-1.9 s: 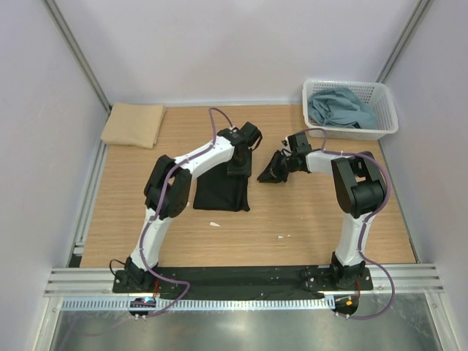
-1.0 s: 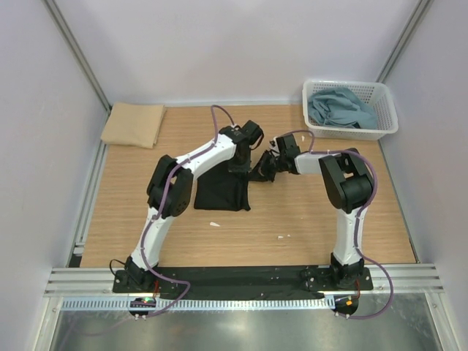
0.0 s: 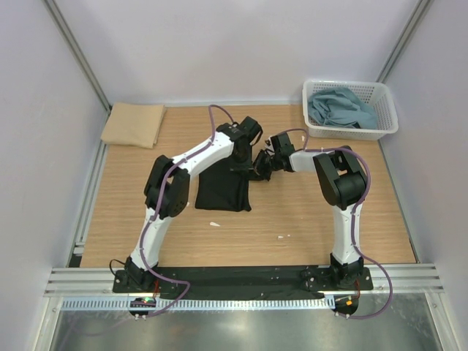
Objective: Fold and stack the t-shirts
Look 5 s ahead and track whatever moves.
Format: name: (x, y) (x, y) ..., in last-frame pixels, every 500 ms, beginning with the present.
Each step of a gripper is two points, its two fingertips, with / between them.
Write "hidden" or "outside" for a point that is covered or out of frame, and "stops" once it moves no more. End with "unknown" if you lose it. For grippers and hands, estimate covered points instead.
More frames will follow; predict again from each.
black t-shirt: (223, 182) (225, 181) (226, 181) (227, 181) (229, 181) (234, 186) (244, 194) (242, 192) (237, 188) stops
robot's left gripper: (245, 176)/(245, 176) (247, 176)/(247, 176) (238, 166)/(243, 165) (213, 188)/(214, 187) (210, 198)/(211, 198) (213, 206)/(214, 205) (259, 217)/(261, 216) (239, 164)/(241, 162) (214, 172)/(218, 171) (211, 188)/(214, 187) (213, 189)/(214, 188)
robot's right gripper: (243, 179)/(243, 179) (243, 179)/(243, 179) (253, 173)/(253, 173) (242, 176)/(244, 177) (238, 199)/(239, 199) (260, 206)/(261, 206) (287, 186)/(288, 186) (290, 213)/(291, 214) (276, 190)/(277, 191) (258, 159)/(258, 160) (212, 175)/(213, 175)

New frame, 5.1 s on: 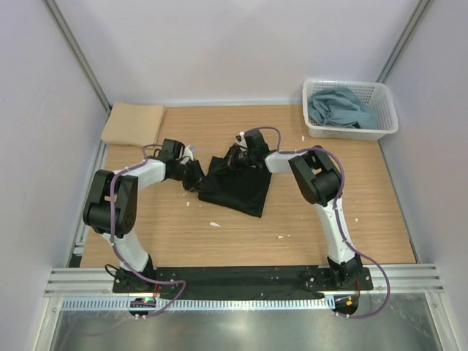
robot's left gripper: (212, 190)/(214, 189) (211, 196)/(212, 195) (211, 181)/(212, 180) (212, 180)/(213, 179) (209, 181)/(211, 180) (216, 181)/(217, 180) (210, 200)/(212, 198) (207, 204)/(209, 203) (207, 213)/(210, 211) (181, 190)/(191, 185) (174, 214)/(182, 206)
robot's right gripper: (212, 173)/(212, 173) (208, 162)/(208, 163) (221, 150)/(221, 150) (221, 183)/(222, 183) (229, 201)/(229, 201) (234, 209)/(235, 209) (245, 209)/(245, 209) (248, 210)/(248, 210) (267, 205)/(268, 205) (243, 202)/(263, 193) (235, 229)/(240, 206)

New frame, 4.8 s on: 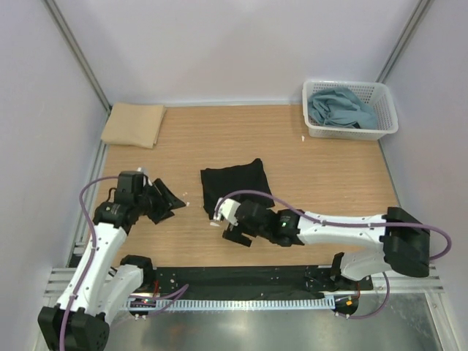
black t-shirt: (236, 189) (236, 189) (237, 187) (237, 185) (238, 184) (237, 181) (235, 178) (223, 177) (192, 156) (167, 145) (155, 130)
robot's left gripper: (174, 212)/(184, 203) (175, 220)/(181, 210) (174, 223)/(183, 205) (189, 209)/(198, 188) (203, 193)/(209, 171) (211, 192)/(216, 171) (215, 180)/(217, 168) (212, 162)/(212, 162) (184, 134)/(184, 134) (154, 122)/(154, 122) (143, 97)/(143, 97)
robot's right gripper: (238, 231)/(248, 206) (232, 223)/(231, 206) (224, 210)/(223, 208) (227, 195)/(227, 195) (228, 192)/(228, 192) (227, 186)/(227, 186) (228, 183)/(228, 183) (230, 186)/(243, 167) (263, 208)/(281, 193) stops

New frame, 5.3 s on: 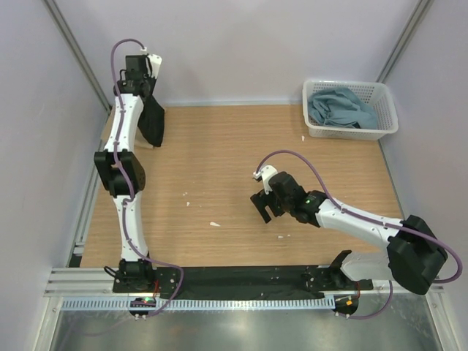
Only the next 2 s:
black t-shirt: (149, 119) (145, 119) (142, 120) (138, 121) (132, 123)
robot's left gripper: (143, 95)/(144, 95) (137, 96)/(137, 96) (135, 99)/(136, 99) (107, 97)/(128, 102) (158, 103)/(181, 106)

